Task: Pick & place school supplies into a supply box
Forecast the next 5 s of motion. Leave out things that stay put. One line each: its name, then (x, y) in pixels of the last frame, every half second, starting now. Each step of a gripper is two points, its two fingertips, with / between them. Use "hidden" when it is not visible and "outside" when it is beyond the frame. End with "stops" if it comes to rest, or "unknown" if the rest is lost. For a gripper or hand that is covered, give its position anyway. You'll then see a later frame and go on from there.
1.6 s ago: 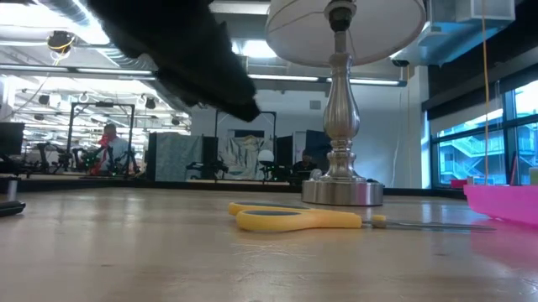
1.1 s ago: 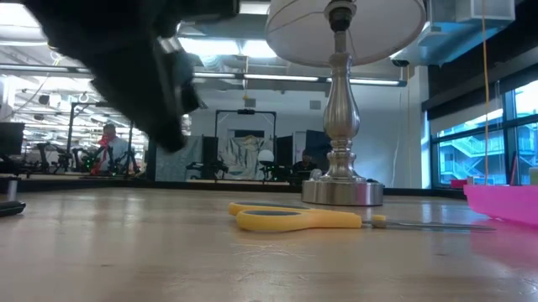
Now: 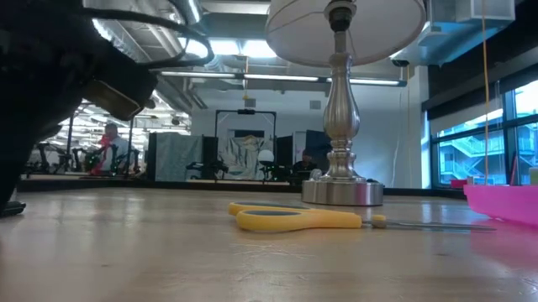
black marker pen: (10, 209) (10, 209) (10, 209) (10, 209) (10, 209) (10, 209) (10, 209) (13, 209) (52, 188) (145, 134) (238, 81)
robot's left gripper: outside (49, 159)/(55, 158) (37, 160)/(47, 159) (15, 170)/(41, 168) outside/(10, 189) outside/(4, 189) outside outside outside (24, 208)/(27, 209) (285, 61)/(288, 57)

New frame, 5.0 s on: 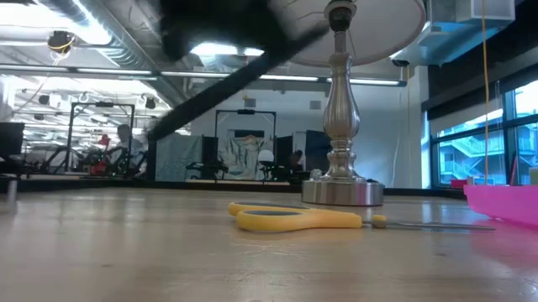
robot's left gripper: (285, 61)/(288, 57) outside outside outside outside outside (329, 102)/(341, 91) (317, 113)/(328, 102) (315, 114)/(324, 102) (262, 136)/(267, 126) (219, 136)/(212, 127)

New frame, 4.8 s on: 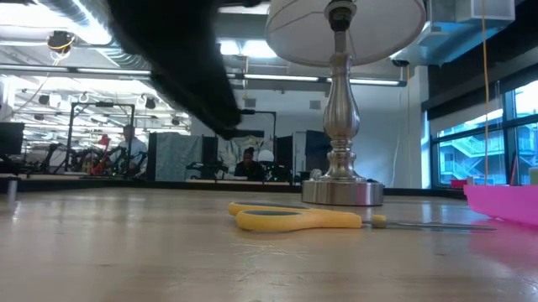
yellow-handled scissors: (345, 219) (345, 219) (345, 219) (345, 219) (345, 219) (345, 219) (340, 218) (357, 220) (373, 222) (388, 224) (402, 225)
robot's left gripper: (235, 137)/(236, 126) (201, 135)/(184, 123) (169, 132)/(136, 114) (172, 135)/(141, 119) (175, 137)/(147, 123) stops
robot's right gripper: outside outside/(442, 7) (364, 21)/(349, 48) (313, 99)/(309, 112) (270, 178)/(277, 170) (263, 198)/(267, 189) (259, 229)/(262, 218) (284, 258)/(284, 243) (331, 273)/(322, 253) (364, 282)/(347, 264) (355, 273)/(348, 265)

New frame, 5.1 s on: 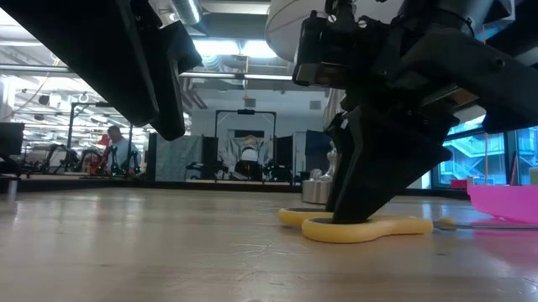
yellow-handled scissors: (405, 226) (406, 153) (407, 80) hidden hidden hidden hidden hidden hidden hidden hidden
pink plastic supply box: (508, 203) (508, 203) (508, 203) (508, 202) (508, 202) (508, 201) (509, 196) (511, 191) stops
robot's left gripper: (176, 136)/(149, 122) (172, 137)/(142, 123) (127, 134)/(80, 110) (153, 131)/(117, 114) (237, 106)/(231, 83) (268, 109)/(272, 89) (330, 104)/(346, 86) (352, 110)/(368, 91) (397, 188)/(415, 174) (440, 221)/(460, 209) (428, 215)/(446, 211)
robot's right gripper: (351, 269)/(344, 261) (281, 177)/(276, 176) (343, 106)/(330, 114) outside outside outside outside outside outside outside outside

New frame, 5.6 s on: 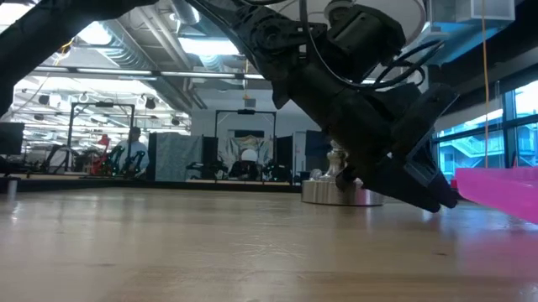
pink plastic supply box: (503, 192) (503, 191) (510, 154) (516, 109) (516, 110) (518, 103) (519, 100) (519, 100) (519, 100) (521, 93) (530, 54)
robot's left gripper: (440, 212)/(453, 208) (451, 218)/(464, 215) (502, 204)/(518, 197) (529, 180)/outside (530, 179)/outside (535, 169)/outside (536, 167)/outside (536, 167)/outside (536, 167)/outside outside outside

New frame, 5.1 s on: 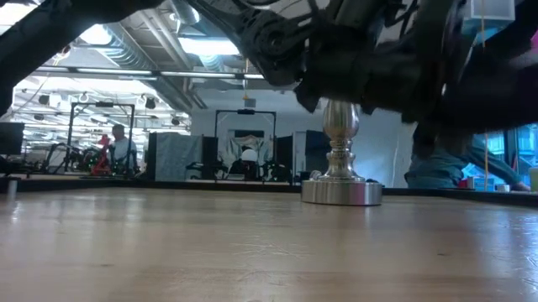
pink plastic supply box: (532, 46) hidden hidden hidden hidden hidden (529, 188) stops
robot's left gripper: outside outside outside outside (515, 256)/outside (461, 201)/(478, 189) (363, 78)/(363, 60) outside outside outside outside

